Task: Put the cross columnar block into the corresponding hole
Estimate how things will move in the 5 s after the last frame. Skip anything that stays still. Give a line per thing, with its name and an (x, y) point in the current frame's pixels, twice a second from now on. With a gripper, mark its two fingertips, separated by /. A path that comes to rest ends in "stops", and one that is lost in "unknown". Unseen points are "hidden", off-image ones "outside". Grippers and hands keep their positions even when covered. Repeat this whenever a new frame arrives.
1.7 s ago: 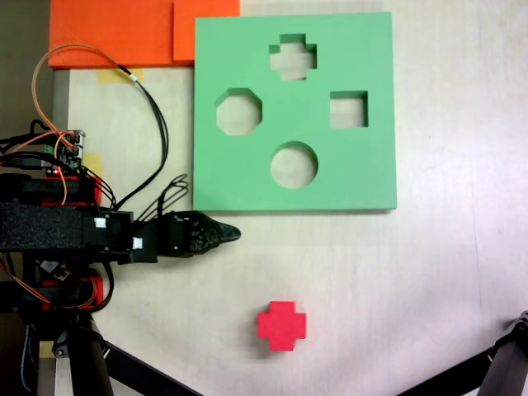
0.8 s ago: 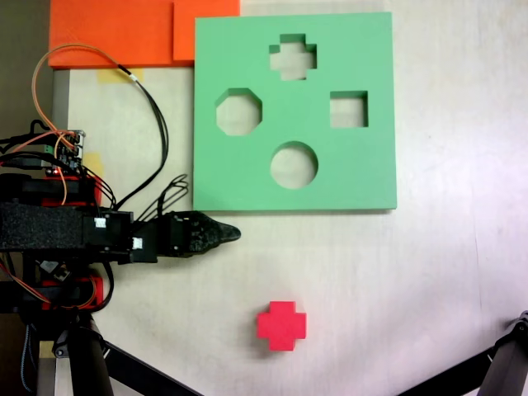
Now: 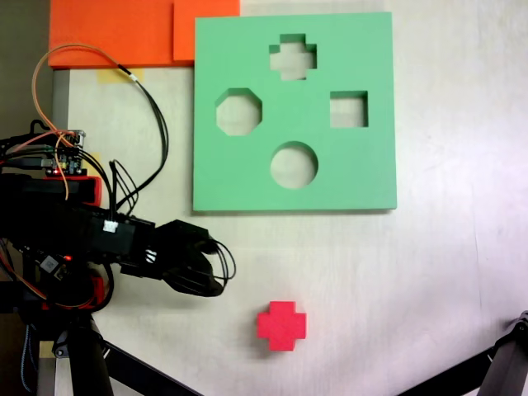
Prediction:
red cross-shaped block: (281, 326) (281, 326) (281, 326) (281, 326) (281, 326) (282, 323) (270, 280) (249, 211) (228, 143) (246, 103) (265, 63)
gripper: (227, 274)/(199, 251) (217, 267)/(186, 242) (292, 328)/(234, 268) (300, 336)/(246, 277) (296, 340)/(246, 281) (291, 332)/(252, 286) (285, 326)/(247, 284) (261, 293)/(217, 253) (239, 154)/(182, 146) (269, 82)/(214, 82) (286, 61)/(233, 64)

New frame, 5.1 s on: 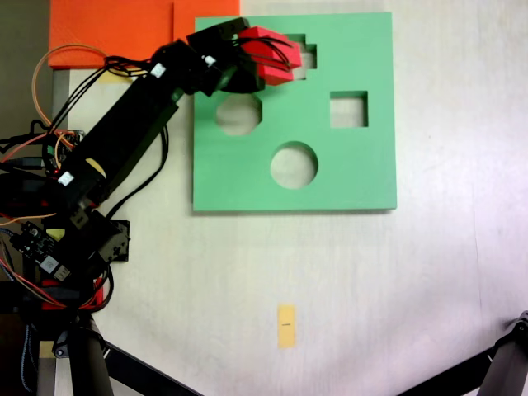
red cross-shaped block: (269, 55) (272, 53) (275, 50) (280, 53) (287, 53) (291, 54) (293, 52) stops
gripper: (287, 58)/(234, 62) (288, 51)/(236, 55) (293, 52)/(241, 56) (297, 54)/(245, 57) (306, 52)/(255, 53) (307, 56)/(256, 56) (316, 53)/(267, 54) (336, 52)/(254, 55) (287, 59)/(202, 68) (277, 220)/(238, 206) (264, 253)/(243, 248)

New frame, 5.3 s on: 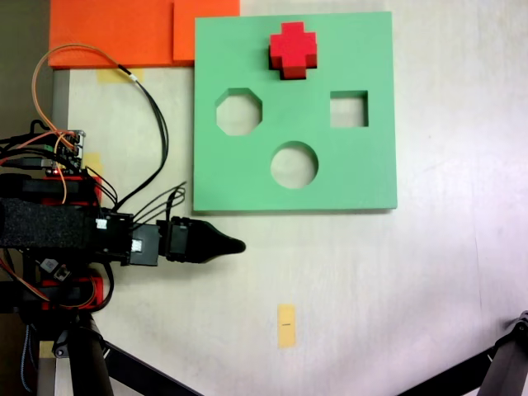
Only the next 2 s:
gripper: (250, 241)/(223, 240) (236, 241)/(202, 240) stops

